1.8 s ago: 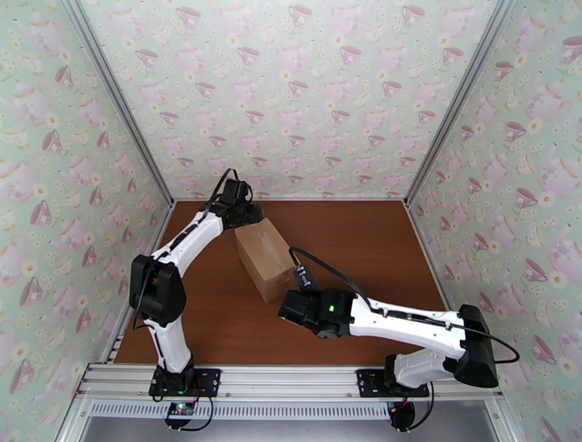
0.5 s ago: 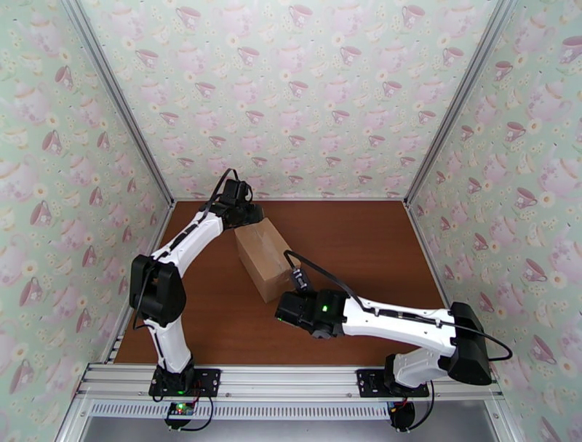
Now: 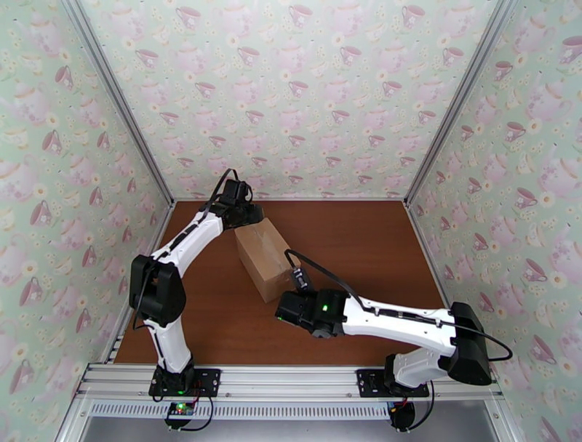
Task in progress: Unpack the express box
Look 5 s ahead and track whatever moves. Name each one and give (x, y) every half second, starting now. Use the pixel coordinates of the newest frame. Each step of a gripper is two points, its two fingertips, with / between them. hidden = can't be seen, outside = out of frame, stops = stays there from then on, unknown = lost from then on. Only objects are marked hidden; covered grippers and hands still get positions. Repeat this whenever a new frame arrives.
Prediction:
right gripper: (301, 293)/(308, 291) (303, 291)/(310, 289) (303, 290)/(310, 288) (302, 289)/(309, 287) (300, 287)/(308, 285) (298, 286)/(305, 284) (298, 281)/(305, 279) stops

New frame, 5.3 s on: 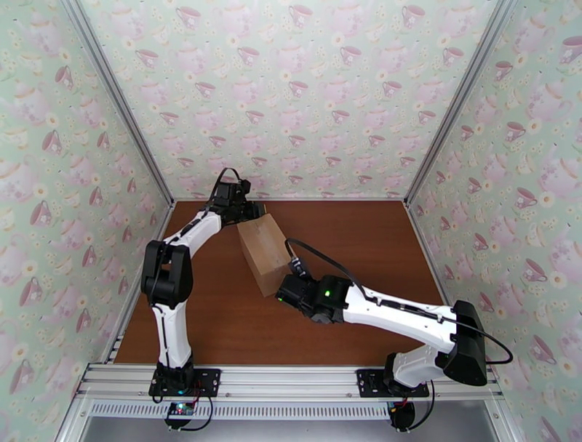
brown cardboard box: (266, 253) (265, 253) (264, 253) (263, 252) (264, 251) (268, 249) (274, 248) (278, 248) (283, 246) (287, 244) (289, 244)
left gripper: (265, 206)/(261, 217) (268, 204)/(265, 215) (264, 202)/(262, 212) (243, 211)/(241, 220) (249, 259)/(246, 269) (260, 260)/(257, 270) (267, 260)/(264, 270) (272, 259)/(269, 269) (276, 257)/(274, 267) (280, 255)/(277, 265) (281, 255)/(278, 265)
right gripper: (299, 279)/(306, 277) (299, 280)/(306, 279) (298, 281)/(305, 279) (296, 280)/(304, 278) (297, 280)/(304, 278) (300, 279)/(307, 277) (305, 280)/(312, 278) (309, 281)/(316, 279) stops

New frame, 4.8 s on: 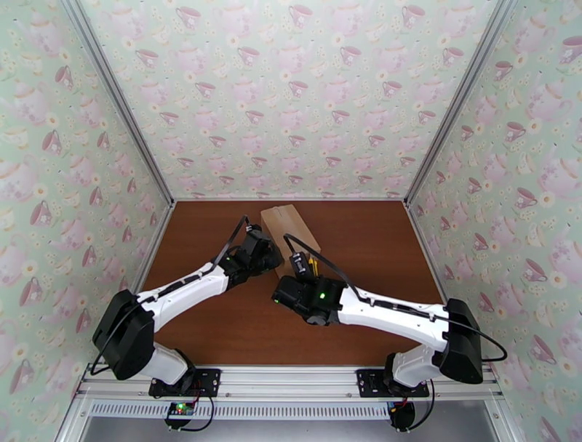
yellow utility knife: (314, 269) hidden hidden hidden hidden hidden hidden (324, 276) (322, 273) (324, 270) hidden
left gripper: (283, 255)/(280, 265) (278, 255)/(276, 265) (276, 254)/(273, 264) (276, 260)/(272, 270) (276, 267)/(272, 276) (276, 259)/(272, 268) (277, 242)/(273, 251) (277, 224)/(273, 233) (283, 217)/(280, 226) (288, 217)/(285, 226) (283, 214)/(282, 225)
right gripper: (312, 281)/(319, 279) (310, 281)/(317, 279) (315, 284)/(322, 282) (314, 282)/(321, 280) (313, 281)/(320, 279) (315, 281)/(323, 279) (320, 283)/(327, 280) (324, 284)/(331, 281) (326, 283)/(333, 279) (330, 283)/(337, 279) (339, 283)/(346, 279)

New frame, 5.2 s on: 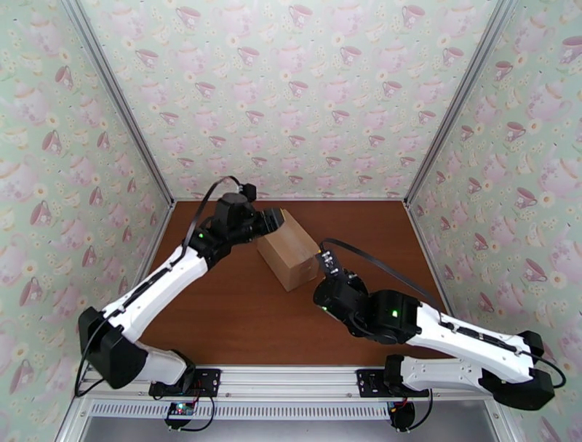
left gripper: (281, 213)/(281, 224) (293, 223)/(293, 234) (305, 233)/(304, 244) (307, 236)/(306, 246) (306, 236)/(305, 246) (306, 236)/(305, 246) (303, 233)/(302, 244) stops
right gripper: (342, 283)/(349, 279) (332, 278)/(340, 274) (323, 274)/(331, 269) (319, 270)/(328, 265) (317, 267)/(325, 262) (318, 266)/(326, 261) (316, 267)/(322, 261) (305, 270)/(317, 261) (305, 268)/(317, 260) (307, 264)/(315, 259) (305, 262)/(313, 257)

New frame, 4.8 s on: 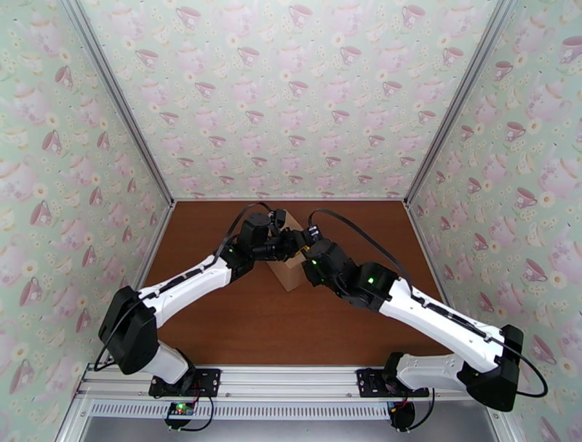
yellow utility knife: (306, 251) (305, 244) (305, 241) (305, 241) (305, 240) (307, 238) (306, 238) (322, 262) hidden hidden hidden
left gripper: (303, 235)/(301, 246) (300, 227)/(298, 238) (301, 226)/(299, 237) (301, 226)/(299, 237) (301, 226)/(299, 236) (303, 222)/(288, 245) (298, 221)/(287, 245) (277, 241)/(274, 252) (274, 249)/(273, 257) (276, 253)/(274, 260) (277, 257)/(275, 264)
right gripper: (306, 265)/(314, 259) (305, 259)/(313, 254) (302, 253)/(312, 249) (302, 252)/(312, 248) (301, 251)/(311, 247) (305, 252)/(314, 248) (306, 255)/(316, 251) (323, 275)/(331, 271) (324, 278)/(332, 275) (322, 278)/(329, 274) (319, 277)/(326, 274)

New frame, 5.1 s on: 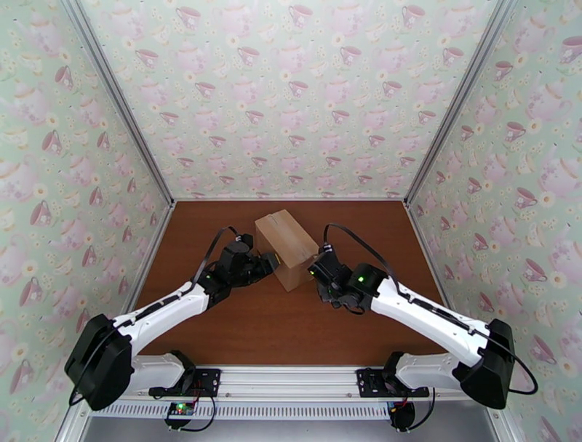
brown cardboard box: (288, 249) (288, 249) (288, 249) (288, 249) (292, 247) (295, 245) (297, 244) (299, 241) (299, 237) (288, 246) (278, 248)
left gripper: (277, 257)/(276, 265) (278, 257)/(276, 265) (279, 257)/(277, 265) (284, 259)/(282, 267) (291, 258)/(289, 266) (294, 255)/(292, 264) (298, 254)/(297, 263) (302, 252)/(300, 261) (306, 253)/(304, 262) (296, 248)/(296, 257) (291, 252)/(291, 262)

